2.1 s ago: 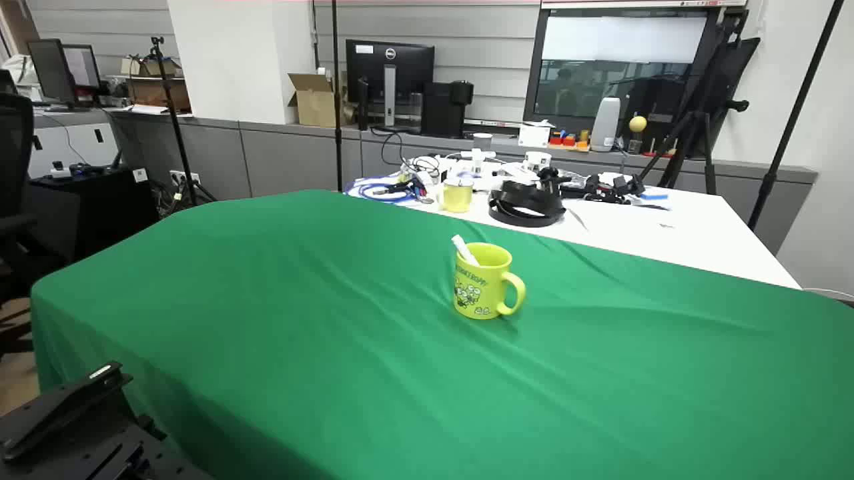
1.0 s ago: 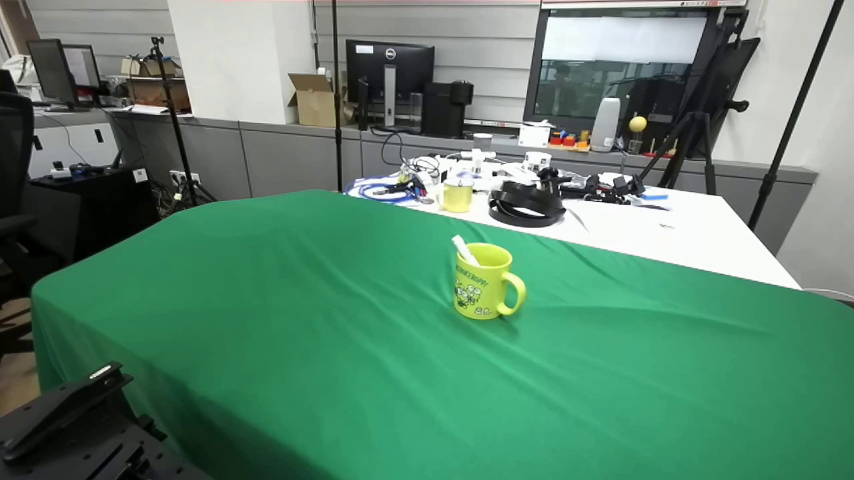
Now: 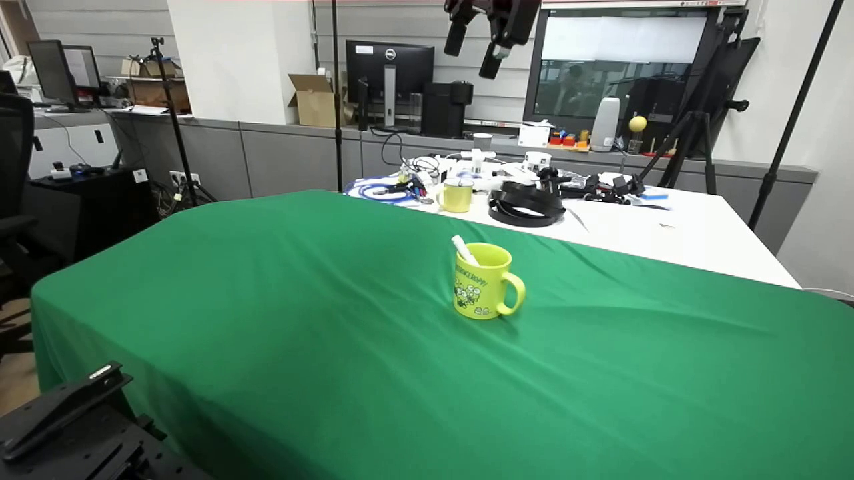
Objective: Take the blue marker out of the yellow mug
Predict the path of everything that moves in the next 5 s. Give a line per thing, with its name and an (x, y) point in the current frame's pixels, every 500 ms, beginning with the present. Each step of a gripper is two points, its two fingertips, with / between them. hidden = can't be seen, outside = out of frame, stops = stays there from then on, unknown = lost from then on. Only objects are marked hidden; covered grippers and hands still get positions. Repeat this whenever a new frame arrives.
gripper: (486, 76)/(454, 55) (486, 153)/(473, 123) (473, 211)/(480, 175) (472, 211)/(480, 175) (471, 218)/(481, 183) (466, 244)/(483, 210) (456, 259)/(475, 225) (452, 258)/(469, 230) (451, 247)/(457, 236) (455, 238)/(456, 237) (461, 241)/(473, 222)

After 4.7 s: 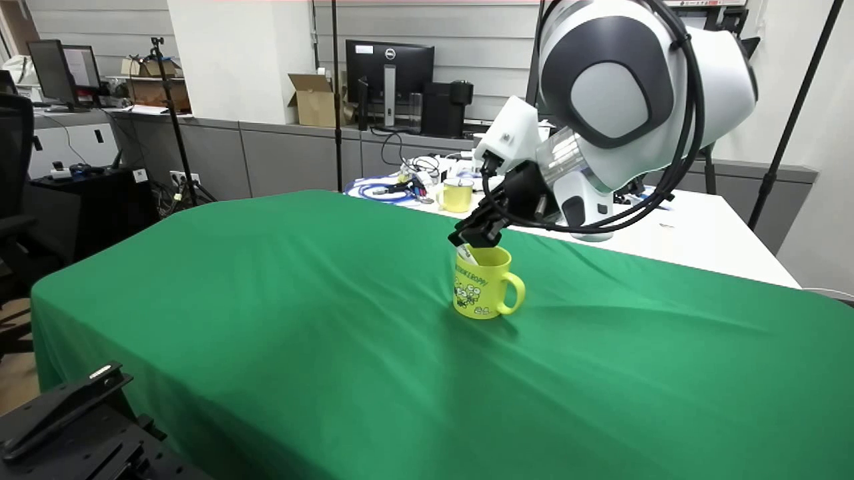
white marker with blue cap: (476, 269) (476, 269) (476, 269) (479, 267) (482, 259) (468, 229) (430, 196) (384, 218) (355, 247) (344, 255) (339, 266)
gripper: (454, 242)/(459, 232) (463, 240)/(483, 215) (452, 248)/(478, 218) (454, 244)/(467, 229) (460, 235)/(465, 229) (446, 204)/(452, 199) (402, 167)/(407, 162) (347, 207)/(349, 201) (317, 257)/(315, 250) (308, 268)/(305, 261) (304, 283)/(301, 276)

